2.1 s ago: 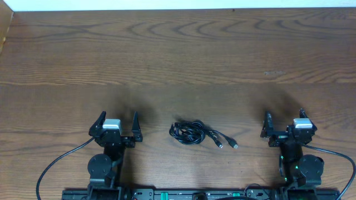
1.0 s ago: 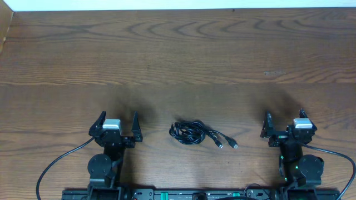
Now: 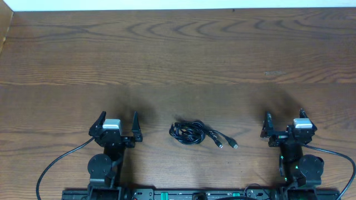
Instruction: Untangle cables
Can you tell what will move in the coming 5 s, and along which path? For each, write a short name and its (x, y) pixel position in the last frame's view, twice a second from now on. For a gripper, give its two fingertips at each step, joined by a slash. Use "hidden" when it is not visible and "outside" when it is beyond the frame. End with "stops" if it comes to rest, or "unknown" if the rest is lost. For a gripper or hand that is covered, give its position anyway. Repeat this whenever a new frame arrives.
robot's left gripper: (106, 112)/(136, 113) (106, 112)/(136, 113) (106, 112)/(136, 113) (106, 112)/(136, 113) (106, 112)/(136, 113) (106, 112)/(136, 113) (106, 112)/(136, 113) (106, 112)/(136, 113) (108, 115)/(137, 116) (113, 116)/(141, 119) (115, 126)/(143, 127)

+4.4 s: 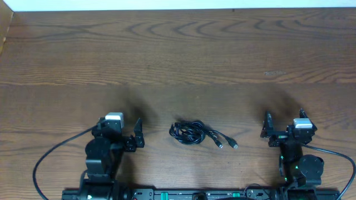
tangled black cable bundle: (195, 133) (195, 133) (195, 133) (195, 133) (195, 133) (195, 133) (195, 133) (195, 133) (196, 132) (204, 125) (214, 114)
robot's left gripper: (112, 118)/(141, 120) (114, 124)/(143, 126) (117, 134)/(145, 133) (142, 134)/(167, 144) (172, 134)/(192, 155) (175, 122)/(192, 144) (188, 119)/(193, 147) (192, 123)/(194, 151) (194, 136)/(194, 138) (199, 128)/(199, 129) (201, 118)/(201, 119)

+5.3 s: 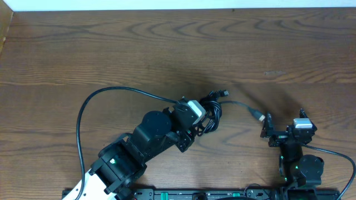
tangled black cable bundle: (215, 112) (218, 114) (222, 116) (217, 108) (220, 102) (235, 106) (243, 109) (241, 111) (240, 116) (238, 123) (235, 131)
robot's left gripper: (202, 115)/(203, 116) (212, 122)/(212, 123) (212, 121)/(213, 122) (207, 111)/(208, 112) (207, 100)/(208, 101) (226, 108)/(227, 109) (233, 113)/(234, 115) (230, 104)/(240, 128) (207, 104)/(225, 141) (195, 107)/(217, 135) (210, 113)/(227, 145)
robot's right gripper: (267, 112)/(298, 111) (259, 114)/(287, 110) (255, 117)/(281, 111) (246, 114)/(270, 101) (235, 130)/(251, 102) (238, 128)/(248, 106) (241, 121)/(245, 112) (244, 116)/(244, 115) (243, 118)/(243, 117) (240, 127)/(240, 127) (241, 131)/(241, 130)

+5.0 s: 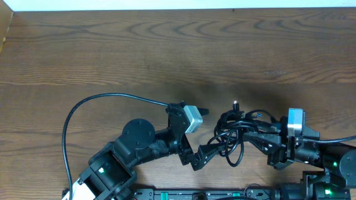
tangled black cable bundle: (235, 131) (235, 132) (234, 134) (233, 135) (233, 138) (232, 142) (233, 142) (234, 141) (234, 141) (235, 143) (237, 143)
robot's left gripper: (210, 113)/(227, 145) (211, 113)/(226, 147) (200, 113)/(217, 149) (195, 122)/(209, 163) (185, 112)/(205, 150) (183, 101)/(207, 134) (187, 105)/(208, 139) (195, 123)/(208, 167) (168, 99)/(196, 130) (202, 103)/(221, 137) (219, 117)/(228, 157)
robot's right gripper: (241, 131)/(241, 130) (241, 132)/(241, 132) (241, 132)/(241, 132) (241, 133)/(241, 132) (242, 139)/(242, 138) (242, 142)/(242, 141) (242, 141)/(242, 140) (245, 134)/(245, 134) (244, 141)/(244, 140) (245, 140)/(245, 139) (245, 139)/(245, 138)

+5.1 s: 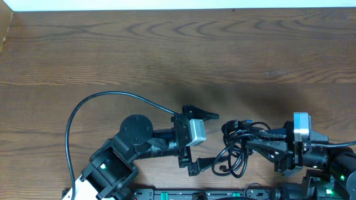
tangled black cable bundle: (238, 143) (238, 137) (238, 134) (233, 132) (227, 131) (219, 156) (224, 161) (226, 158) (232, 153) (240, 148) (235, 144)
robot's left gripper: (221, 119)/(228, 160) (229, 121)/(233, 160) (236, 126)/(237, 148) (236, 135)/(237, 138) (221, 129)/(221, 133) (214, 148)/(214, 152) (220, 153)/(220, 157) (223, 152)/(223, 156) (223, 149)/(223, 153) (223, 149)/(223, 153) (219, 145)/(219, 148)
robot's right gripper: (245, 139)/(245, 138) (246, 134)/(247, 133) (247, 133)/(247, 132) (247, 134)/(247, 131) (245, 150)/(248, 120) (244, 148)/(247, 119) (242, 157)/(243, 131) (243, 140)/(243, 140) (254, 115)/(254, 115) (261, 109)/(261, 109) (268, 109)/(268, 109)

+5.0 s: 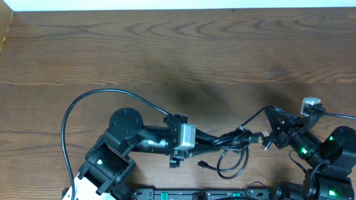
tangled black cable bundle: (235, 144) (215, 133) (216, 143) (222, 149) (250, 143) (258, 129) (247, 104) (249, 124) (241, 129) (237, 150) (230, 108)
robot's left gripper: (219, 145)/(219, 148) (200, 133)/(200, 136) (198, 150)/(198, 153) (198, 153)/(198, 156) (197, 157)/(197, 160) (196, 158)/(196, 159) (194, 125)/(198, 138) (197, 103)/(207, 114) (194, 108)/(209, 112) (200, 117)/(214, 109) (207, 129)/(222, 115)
robot's right gripper: (268, 109)/(268, 109) (272, 108)/(272, 108) (276, 110)/(276, 110) (282, 113)/(282, 113) (296, 116)/(296, 116) (298, 109)/(298, 109) (276, 92)/(276, 92) (273, 106)/(273, 106) (274, 118)/(274, 118) (273, 121)/(273, 121) (272, 122)/(272, 122)

